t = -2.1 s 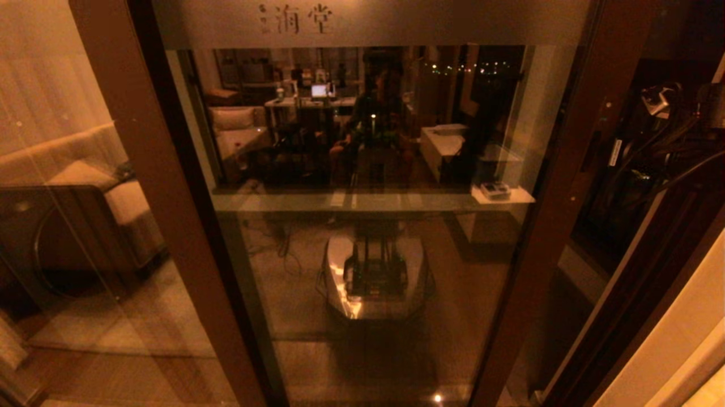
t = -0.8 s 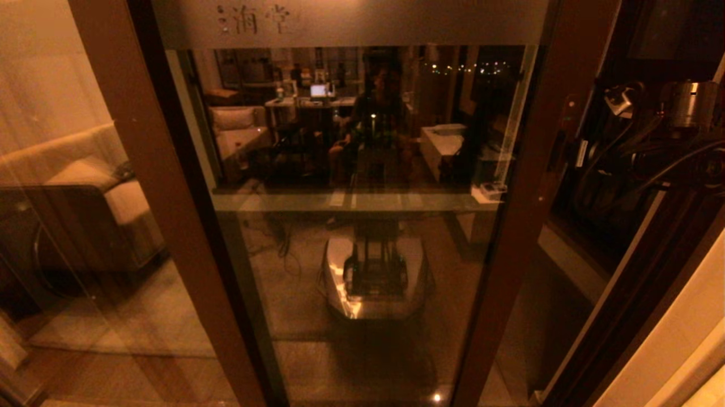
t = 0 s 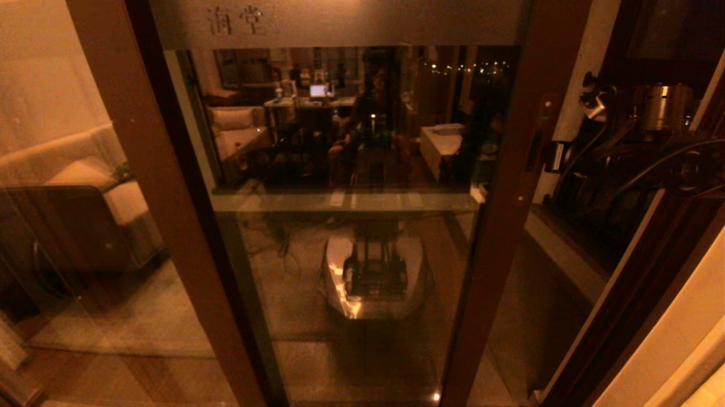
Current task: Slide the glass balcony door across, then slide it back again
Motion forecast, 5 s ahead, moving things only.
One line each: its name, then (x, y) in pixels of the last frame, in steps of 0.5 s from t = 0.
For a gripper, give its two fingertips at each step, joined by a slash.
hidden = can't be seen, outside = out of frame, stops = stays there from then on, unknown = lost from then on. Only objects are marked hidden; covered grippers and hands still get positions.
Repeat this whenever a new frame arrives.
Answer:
sliding glass door: (335, 188) (314, 188) (300, 188) (289, 188) (275, 188) (262, 188) (255, 188) (250, 188) (243, 188) stops
right gripper: (548, 150)/(546, 162) (523, 153)/(521, 164) (506, 159)/(503, 171) (492, 168)/(489, 179) (475, 179)/(473, 191) (458, 191)/(456, 202) (449, 199)/(448, 211) (442, 203)/(441, 214) (434, 209)/(433, 221) (454, 199)/(453, 211) (485, 182)/(484, 194)

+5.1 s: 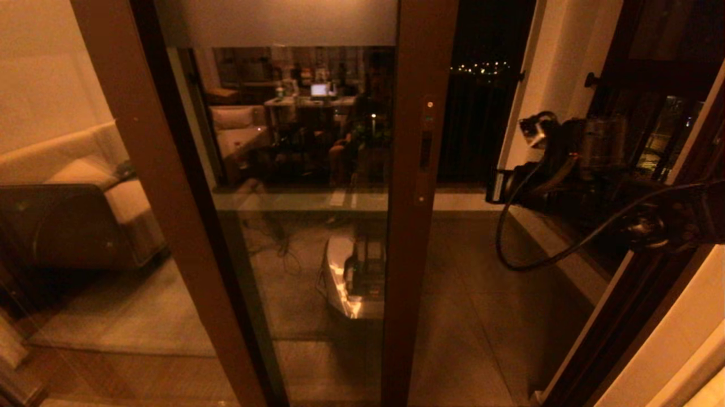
left gripper: outside outside outside outside outside outside (16, 348)/(20, 360) (182, 183)/(185, 195) (362, 113)/(363, 122) (405, 134)/(402, 140) (449, 154)/(442, 157)

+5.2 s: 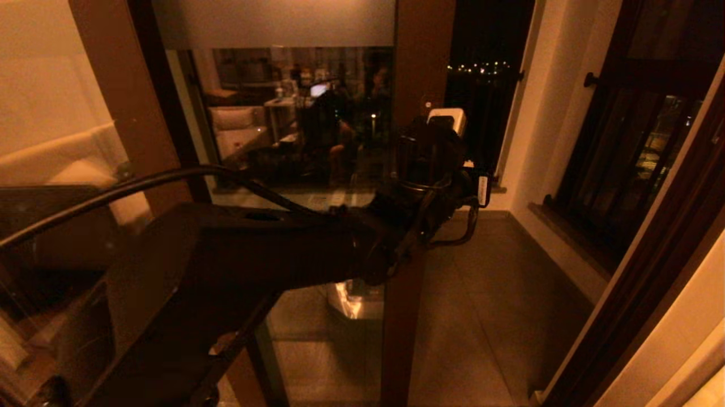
sliding glass door: (241, 188) (241, 188) (241, 188) (240, 188) (238, 188) (233, 188) (222, 188) (215, 188) (213, 188) (210, 188) (206, 188)
left gripper: (467, 163)/(458, 164) (450, 174)/(441, 174) (442, 176)/(433, 176) (440, 176)/(431, 176) (438, 176)/(429, 176) (434, 172)/(425, 172) (420, 166)/(411, 166) (416, 161)/(407, 161) (419, 158)/(410, 158) (415, 155)/(406, 155) (407, 152)/(398, 152)

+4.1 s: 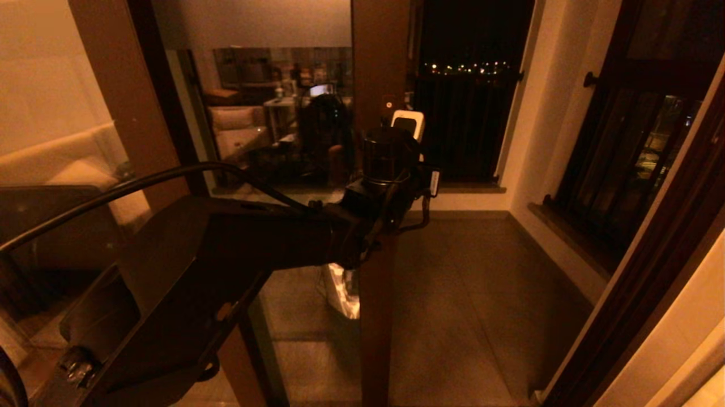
sliding glass door: (213, 188) (209, 188) (204, 188) (198, 188) (190, 188) (184, 188) (176, 188) (167, 188) (158, 188) (150, 188) (142, 188)
left gripper: (420, 157)/(411, 157) (413, 154)/(404, 154) (405, 151)/(396, 151) (395, 146)/(386, 146) (383, 140)/(374, 140) (373, 136)/(364, 136) (361, 133)/(352, 133) (344, 132)/(335, 132) (327, 130)/(318, 130) (313, 130)/(304, 130) (297, 131)/(288, 131)

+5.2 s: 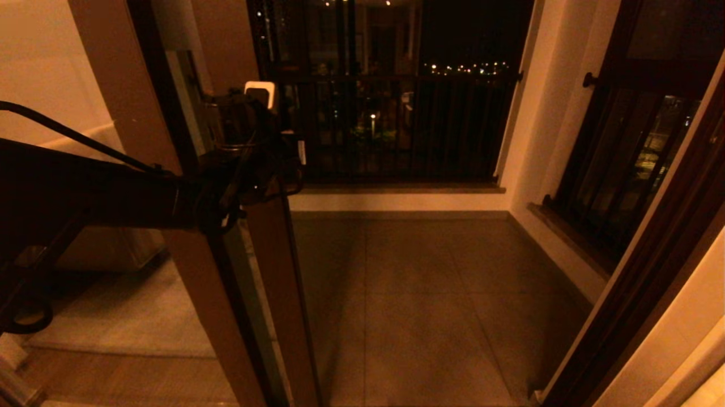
sliding glass door: (139, 188) (135, 188) (128, 188) (122, 188) stops
left gripper: (291, 131)/(282, 131) (284, 132)/(275, 132) (268, 132)/(259, 132) (264, 123)/(255, 123) (232, 139)/(223, 140) (83, 184)/(81, 191) outside outside outside outside outside

